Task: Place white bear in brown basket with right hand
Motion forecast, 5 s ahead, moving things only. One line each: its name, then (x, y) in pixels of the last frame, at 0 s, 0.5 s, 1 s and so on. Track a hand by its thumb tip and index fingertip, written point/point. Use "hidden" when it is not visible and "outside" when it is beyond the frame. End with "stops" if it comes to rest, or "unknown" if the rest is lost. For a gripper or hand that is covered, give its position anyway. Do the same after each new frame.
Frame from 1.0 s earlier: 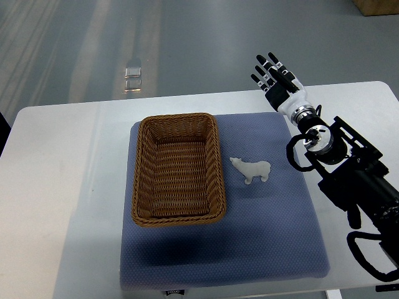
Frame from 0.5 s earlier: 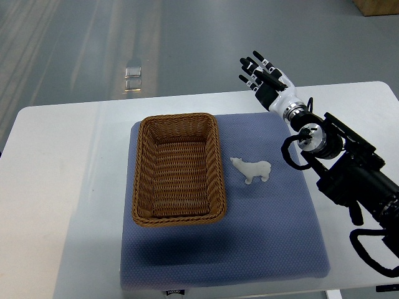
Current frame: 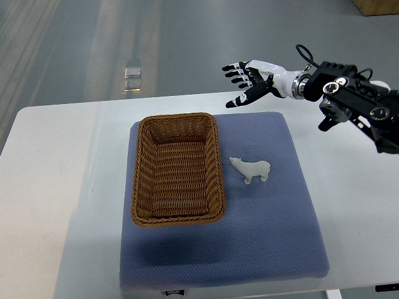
white toy bear: (251, 170) (251, 170) (251, 170) (251, 170) (251, 170) (251, 173) (259, 148) (272, 69) (229, 70) (187, 111) (180, 138)
black and white robot hand: (228, 105)/(223, 69) (251, 129)/(235, 95) (253, 151)/(234, 119) (254, 173)/(233, 144) (247, 182)/(231, 151) (247, 182)/(236, 160) (256, 156)/(247, 137) (269, 79)/(260, 54) (222, 83)/(217, 56) (180, 125)/(177, 97) (174, 151)/(169, 124)

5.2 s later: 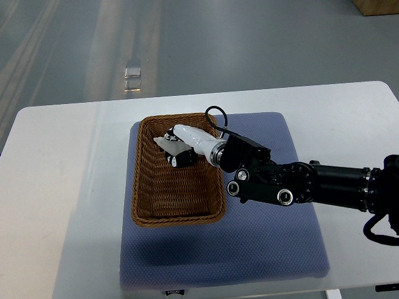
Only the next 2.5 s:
black and white robot hand: (171, 163)/(166, 137) (174, 170)/(165, 138) (174, 149)/(165, 112) (206, 100)/(211, 72) (254, 60)/(271, 45) (283, 79)/(277, 61)

